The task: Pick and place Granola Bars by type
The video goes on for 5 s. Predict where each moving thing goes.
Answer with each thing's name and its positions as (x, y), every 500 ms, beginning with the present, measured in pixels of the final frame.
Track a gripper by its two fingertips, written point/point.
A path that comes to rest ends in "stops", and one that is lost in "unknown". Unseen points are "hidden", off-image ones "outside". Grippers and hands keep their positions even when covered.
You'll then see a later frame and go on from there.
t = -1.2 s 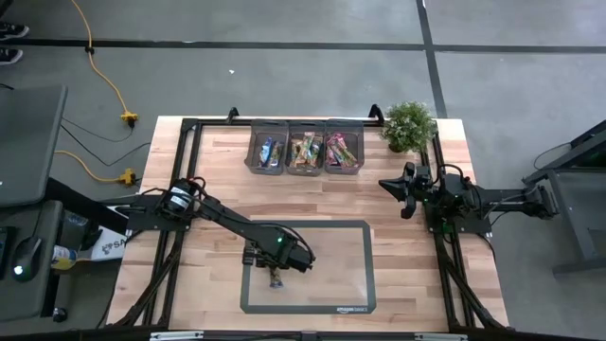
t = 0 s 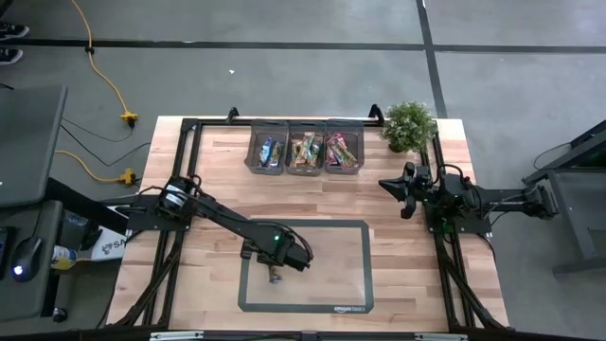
blue-wrapped granola bar: (274, 267) (283, 254) (295, 230) (295, 203) (272, 185) (240, 158) (232, 133) (237, 108) (255, 101) (262, 122) (266, 143)
robot's left gripper: (270, 258)/(274, 259) (281, 250)/(285, 251) (299, 227)/(302, 229) (297, 194)/(299, 197) (273, 174)/(276, 177) (241, 149)/(243, 153) (224, 129)/(226, 134) (242, 101)/(244, 104) (255, 90)/(258, 92) (259, 124)/(261, 125) (264, 139)/(267, 139)

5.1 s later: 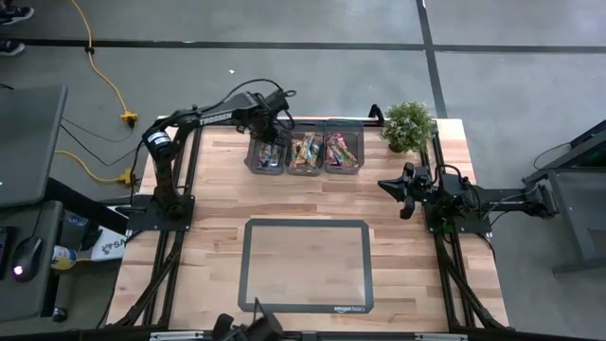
robot's left gripper: (265, 140)/(268, 141) (267, 142)/(270, 143) (264, 143)/(274, 146) (272, 142)/(283, 149) (277, 127)/(285, 137) (245, 163)/(244, 175) (225, 179)/(219, 191) (229, 189)/(223, 203) (235, 191)/(232, 205) (237, 190)/(235, 205) (236, 196)/(234, 210)

